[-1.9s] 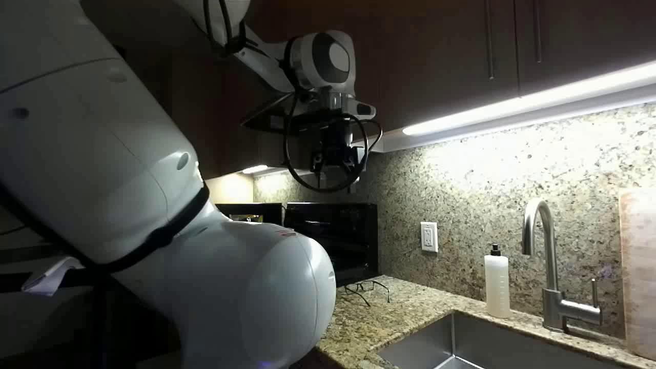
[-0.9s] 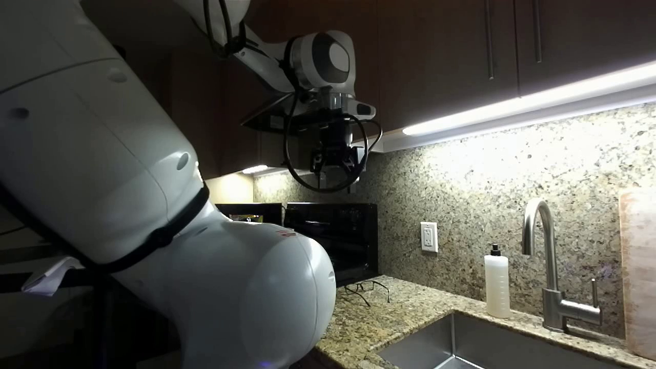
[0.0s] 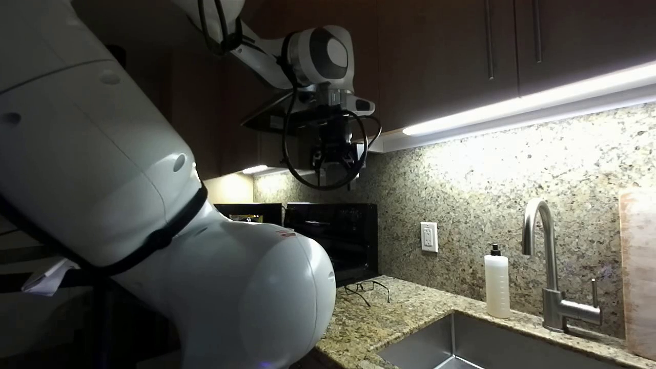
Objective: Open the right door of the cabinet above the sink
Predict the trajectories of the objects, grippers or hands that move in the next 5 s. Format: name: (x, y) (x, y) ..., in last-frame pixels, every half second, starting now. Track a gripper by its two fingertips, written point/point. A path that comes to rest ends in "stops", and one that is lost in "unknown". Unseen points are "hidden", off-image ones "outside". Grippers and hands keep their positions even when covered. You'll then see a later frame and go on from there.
black robot gripper: (319, 184)/(350, 189) (329, 163)/(361, 163) (349, 97)/(382, 87) (364, 52)/(393, 36) (374, 21)/(400, 1) outside outside outside outside outside outside

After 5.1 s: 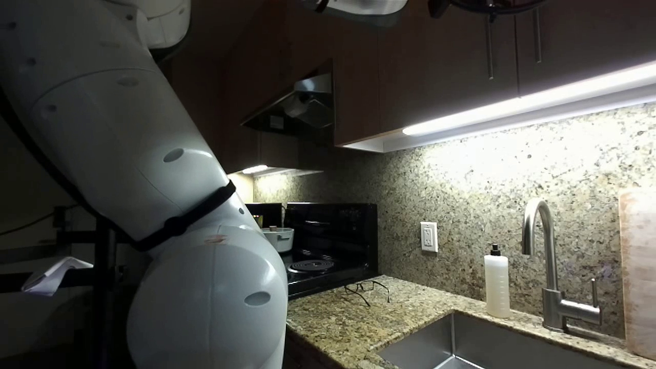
black robot gripper: outside outside outside outside outside (539, 12)/(562, 2) (539, 10)/(556, 4) (538, 7)/(545, 6) outside outside outside

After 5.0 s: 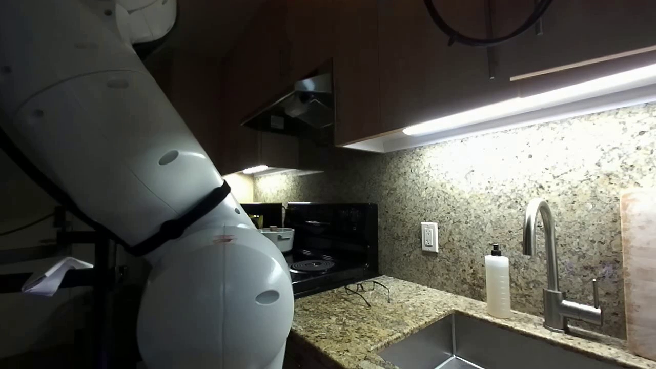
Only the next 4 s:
dark brown cabinet door: (579, 32) (579, 28) (582, 23) (585, 18) (589, 14) (597, 8) (601, 4) hidden hidden

